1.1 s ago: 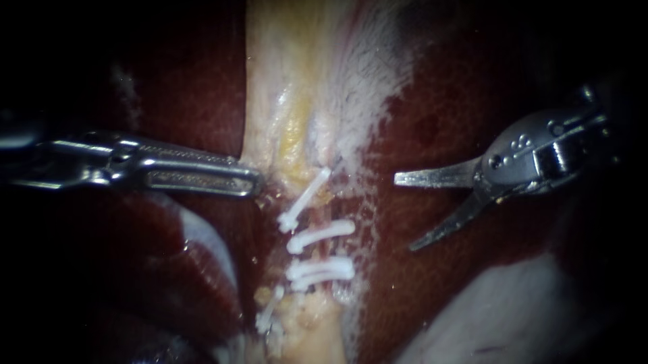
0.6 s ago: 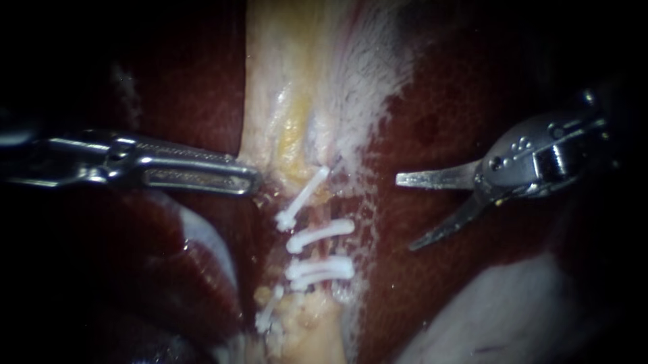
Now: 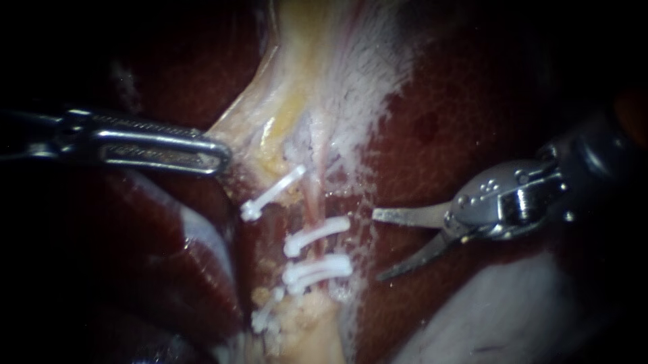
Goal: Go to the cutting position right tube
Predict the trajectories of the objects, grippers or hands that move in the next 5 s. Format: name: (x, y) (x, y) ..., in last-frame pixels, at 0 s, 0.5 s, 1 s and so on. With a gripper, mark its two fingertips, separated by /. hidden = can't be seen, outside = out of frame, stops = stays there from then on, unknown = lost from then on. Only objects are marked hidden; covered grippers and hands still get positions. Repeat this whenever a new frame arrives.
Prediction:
white surgical clip: (272, 193) (257, 194) (248, 192) (248, 192) (249, 192) (249, 192) (249, 192) (249, 192) (249, 193) (249, 194) (243, 197)
white surgical clip: (315, 236) (308, 242) (304, 244) (303, 245) (300, 250) (301, 250) (300, 250) (295, 248) (296, 248) (297, 248) (301, 252)
pair of white surgical clips: (316, 271) (310, 278) (306, 281) (304, 283) (303, 287) (304, 286) (303, 286) (299, 286) (299, 287) (301, 286) (305, 289)
yellowish gallbladder neck tissue: (274, 114) (265, 114) (260, 114) stops
thin pink artery tube: (316, 229) (309, 231) (304, 232) (303, 232) stops
left gripper: (230, 155)/(227, 166) (215, 147)/(212, 159) (207, 143)/(204, 154) (207, 143)/(204, 154) (207, 143)/(204, 155) (207, 144)/(204, 155) (207, 144)/(204, 155) (207, 145)/(204, 156) (207, 145)/(204, 156) (207, 146)/(204, 157) (201, 148)/(198, 159)
right gripper: (373, 214)/(378, 279) (351, 236)/(355, 295) (332, 237)/(334, 290) (313, 236)/(310, 281) (297, 247)/(287, 279) (294, 252)/(280, 281) (293, 251)/(278, 279) (287, 253)/(273, 272) (287, 254)/(274, 272) (288, 255)/(277, 271) (290, 268)/(286, 274)

